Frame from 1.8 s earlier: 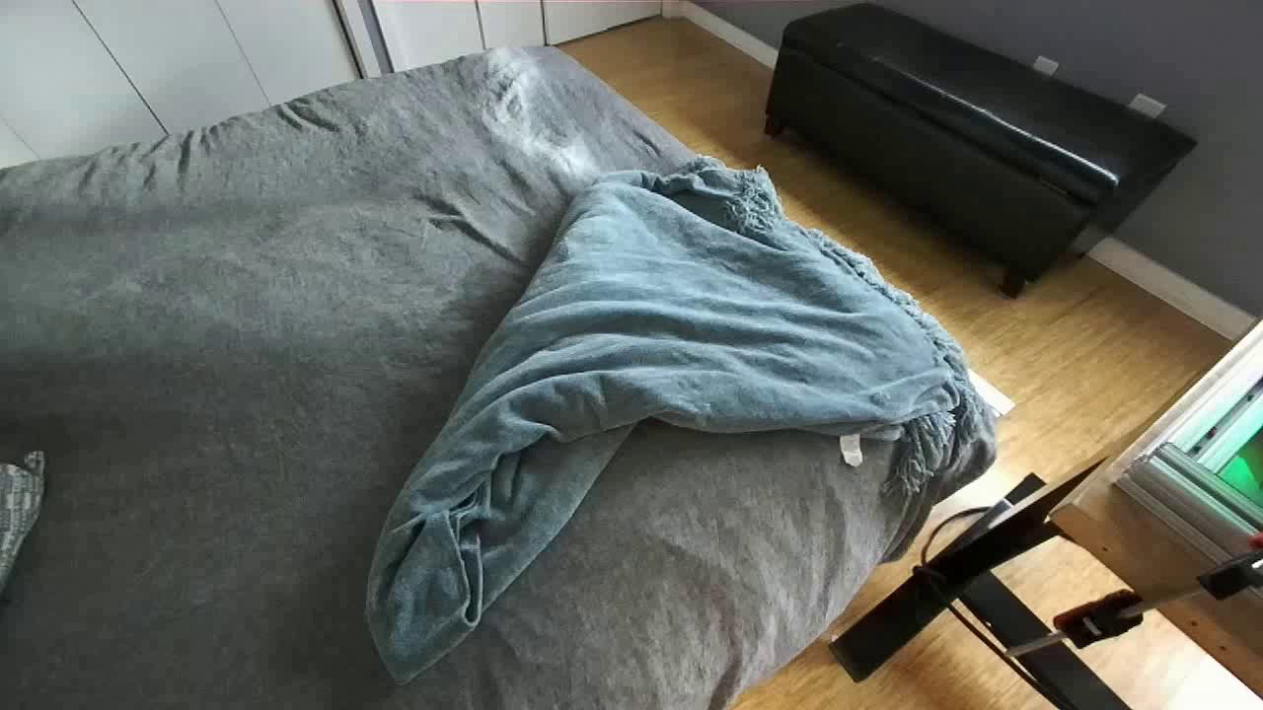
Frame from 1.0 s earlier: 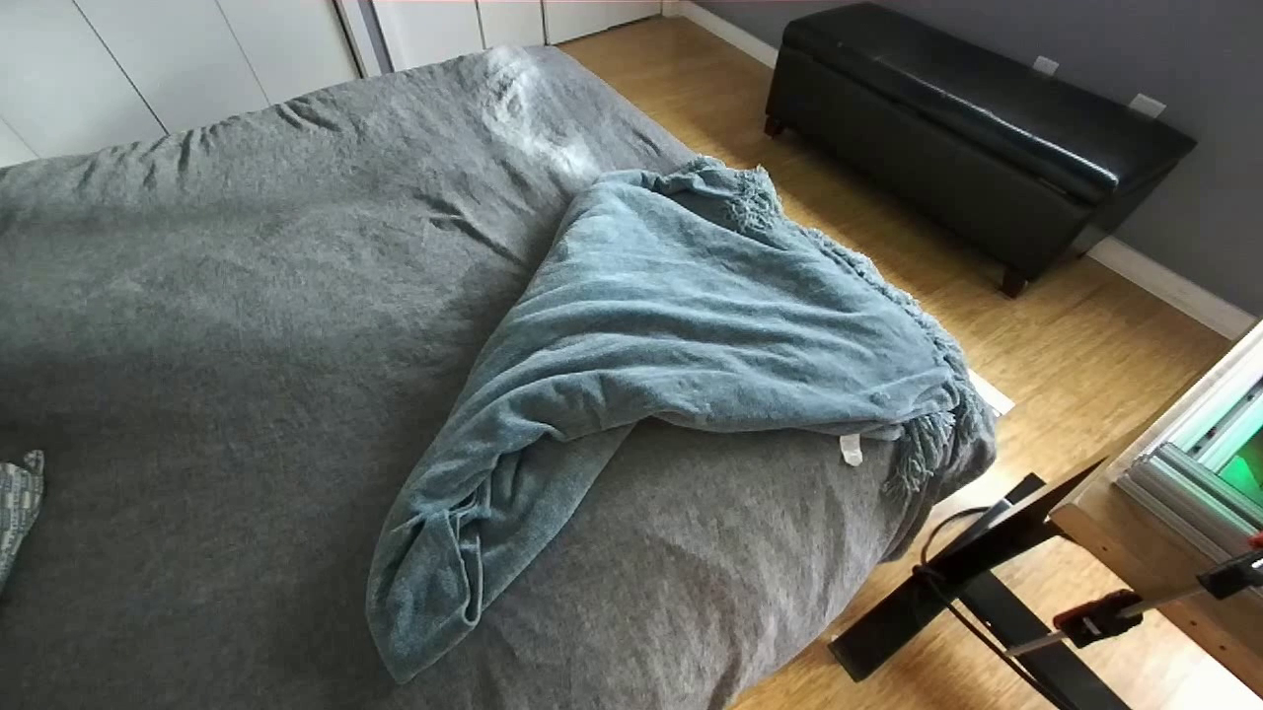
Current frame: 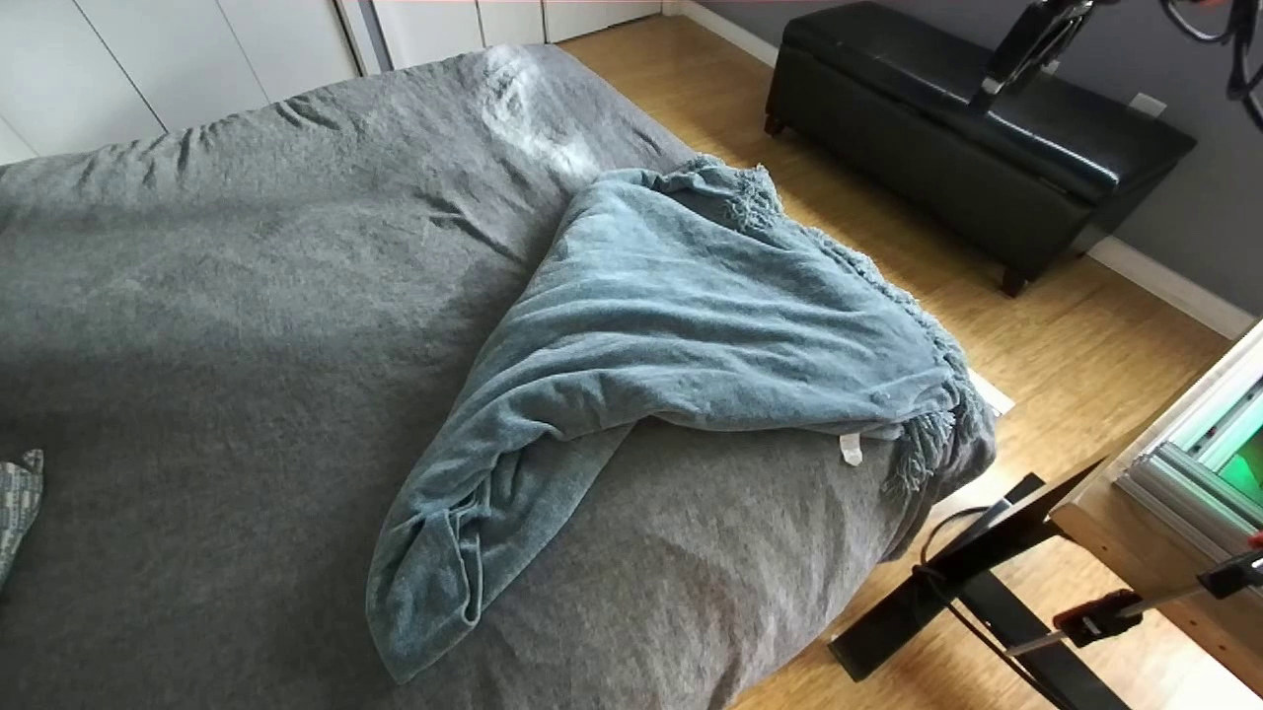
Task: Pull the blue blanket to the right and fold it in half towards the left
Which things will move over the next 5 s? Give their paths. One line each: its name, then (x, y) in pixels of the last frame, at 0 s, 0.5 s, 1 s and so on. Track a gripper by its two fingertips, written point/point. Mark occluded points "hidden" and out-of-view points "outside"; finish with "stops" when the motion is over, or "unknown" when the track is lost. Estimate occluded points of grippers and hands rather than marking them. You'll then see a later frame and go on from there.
blue fringed blanket: (665, 355) (665, 355) (665, 355) (665, 355) (665, 355) (665, 355) (665, 355) (665, 355) (666, 354) (671, 349) (694, 328)
gripper: (1006, 95)/(974, 111) (937, 164)/(905, 177) (909, 200)/(877, 213) (909, 198)/(876, 211) (872, 212)/(838, 222) (845, 237)/(810, 244) (822, 245)/(789, 251) (800, 255)/(779, 259) (790, 251)/(785, 252) (814, 215)/(810, 216) (853, 145)/(849, 145)

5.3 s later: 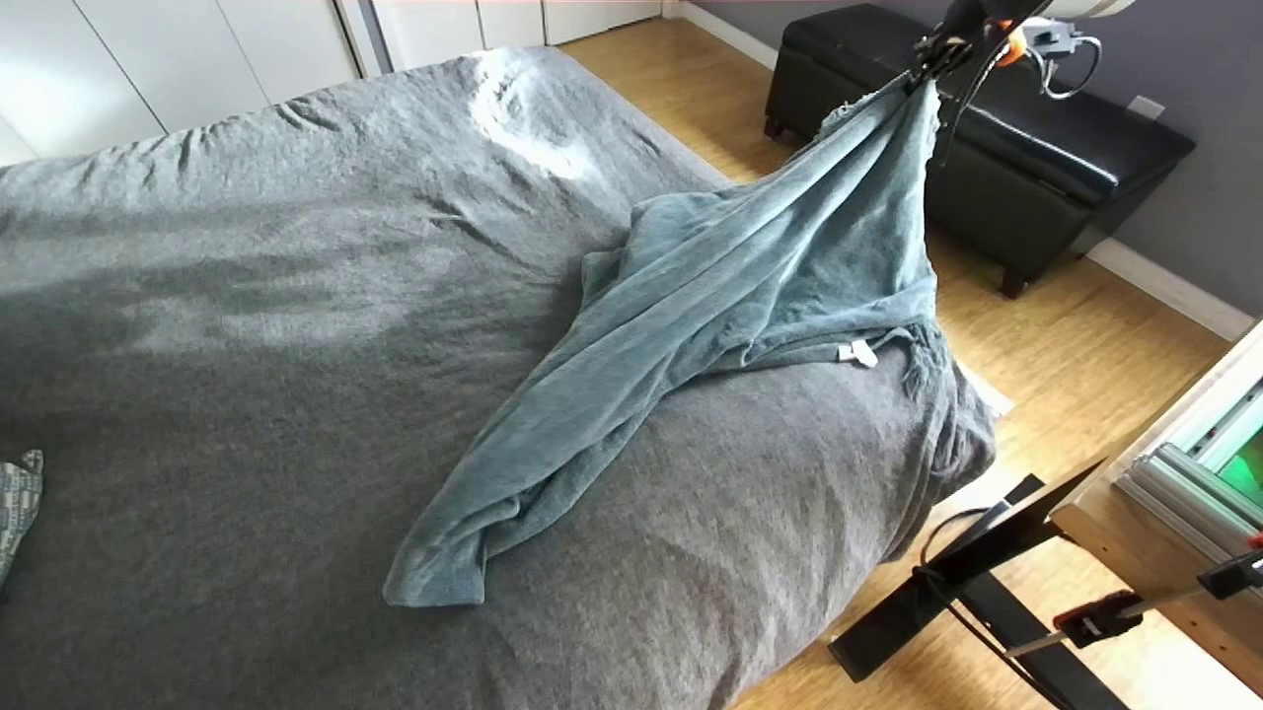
blue fringed blanket: (722, 304) (780, 307) (800, 307) (841, 286) (882, 265) (872, 267) (851, 271) (844, 269) (838, 272) (827, 276) (808, 295)
gripper: (911, 91)/(905, 91) (1020, 38)/(1014, 39) (1008, 47)/(1001, 47) (1060, 46)/(1053, 48) outside (1032, 1)/(1025, 3) (949, 33)/(943, 36) (936, 57)/(931, 59) (937, 59)/(932, 61) (872, 85)/(868, 89) (799, 162)/(797, 167)

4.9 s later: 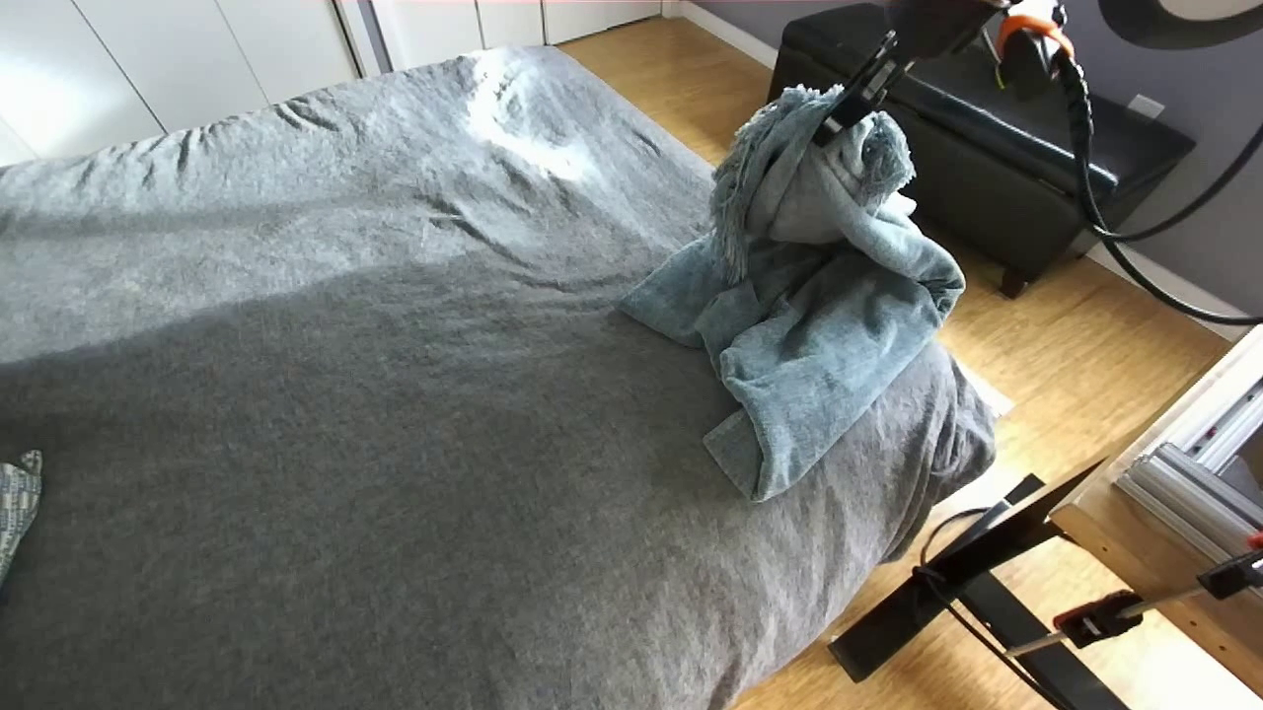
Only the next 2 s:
blue fringed blanket: (813, 284) (795, 322) (791, 337) stops
gripper: (816, 135)/(814, 139) (767, 252)/(765, 257) (768, 290)/(764, 302) (808, 194)/(799, 224) (934, 112)/(927, 148)

